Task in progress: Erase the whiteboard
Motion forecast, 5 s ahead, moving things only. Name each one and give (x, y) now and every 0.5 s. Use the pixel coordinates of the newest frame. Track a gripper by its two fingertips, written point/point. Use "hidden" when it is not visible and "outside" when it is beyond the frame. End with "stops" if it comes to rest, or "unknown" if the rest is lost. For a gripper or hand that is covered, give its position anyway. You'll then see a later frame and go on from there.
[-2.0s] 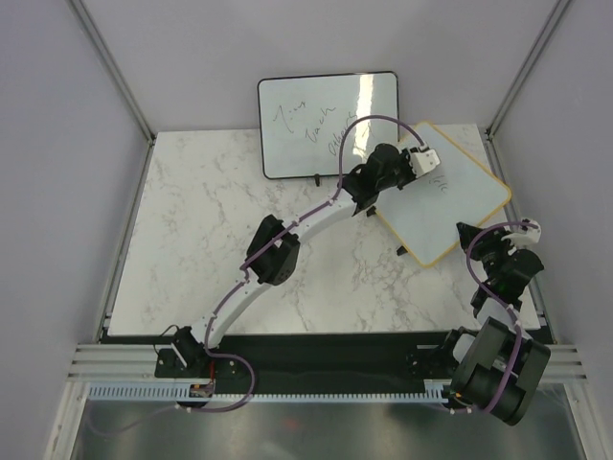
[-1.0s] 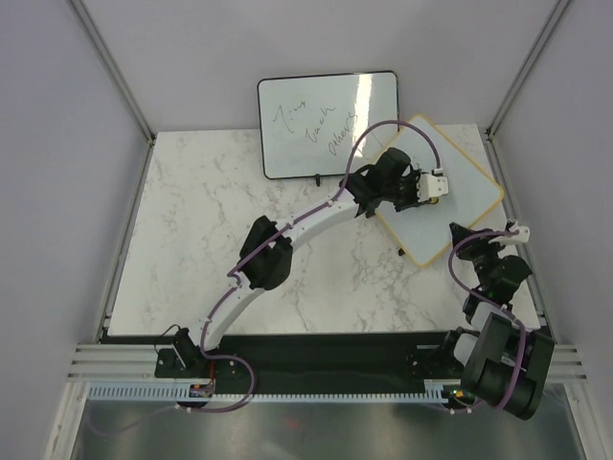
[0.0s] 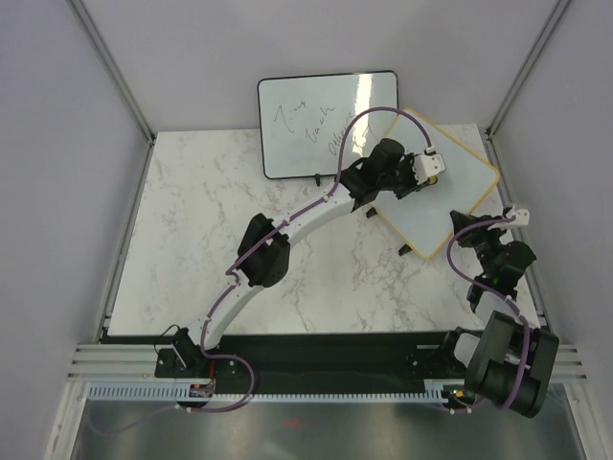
yellow eraser: (427, 178) (427, 178) hidden hidden hidden hidden hidden hidden hidden hidden (410, 228)
yellow-framed whiteboard: (427, 183) (427, 182) (427, 182) (426, 182) (426, 182) (426, 182) (426, 182) (425, 181) (425, 181) (423, 180) (414, 177)
robot's left gripper: (421, 178)/(423, 186) (421, 178)/(423, 186) (431, 165)/(434, 173) (423, 149)/(426, 157) (408, 142)/(411, 150) (396, 146)/(400, 154) (421, 172)/(423, 181) (426, 157)/(429, 165) (400, 150)/(403, 158) (437, 189)/(439, 198) (418, 213)/(420, 222)

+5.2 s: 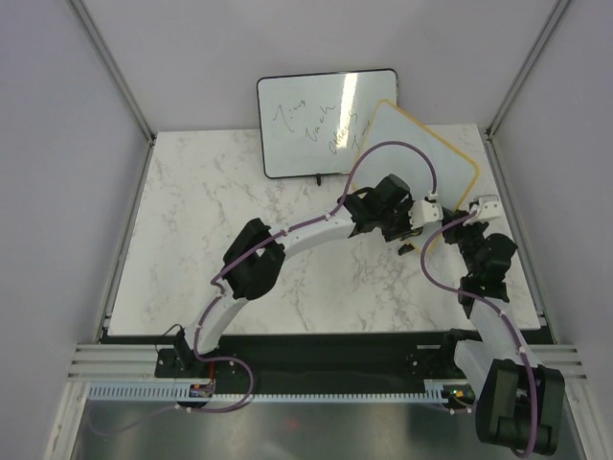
yellow eraser: (410, 228) (408, 224) (352, 217) (295, 211) (292, 213) (292, 213) hidden hidden hidden hidden hidden
robot's left gripper: (406, 227)/(408, 235) (403, 224)/(405, 232) (355, 217)/(357, 224) (289, 205)/(299, 225) (315, 139)/(331, 157) (334, 163)/(347, 178) (360, 201)/(371, 219) (365, 202)/(376, 217) (377, 203)/(382, 210) stops
robot's right gripper: (446, 209)/(450, 208) (444, 203)/(448, 203) (443, 203)/(447, 202) (441, 208)/(445, 207) (443, 209)/(446, 208) (448, 212)/(452, 211) (451, 215)/(455, 215) (453, 216)/(456, 215) (453, 215)/(457, 214) (456, 218)/(460, 218) (463, 228)/(466, 227)

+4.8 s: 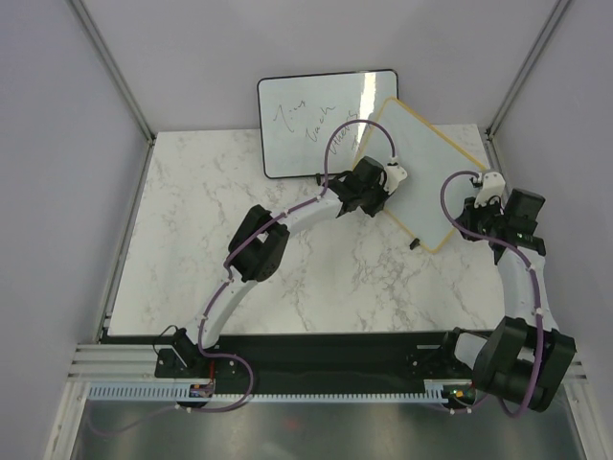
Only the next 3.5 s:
yellow-framed whiteboard: (418, 174) (429, 179) stops
robot's left gripper: (379, 204)/(380, 205) (378, 202)/(379, 203) (378, 202)/(379, 203) (370, 205)/(379, 216) (350, 204)/(363, 224) (241, 193)/(263, 209) (193, 247)/(219, 255) (184, 243)/(212, 251)
robot's right gripper: (459, 223)/(463, 222) (463, 263)/(463, 263) (466, 259)/(466, 259) (475, 241)/(488, 239) (491, 187)/(531, 194) (485, 206)/(512, 227) (459, 230)/(484, 249) (450, 233)/(476, 250)

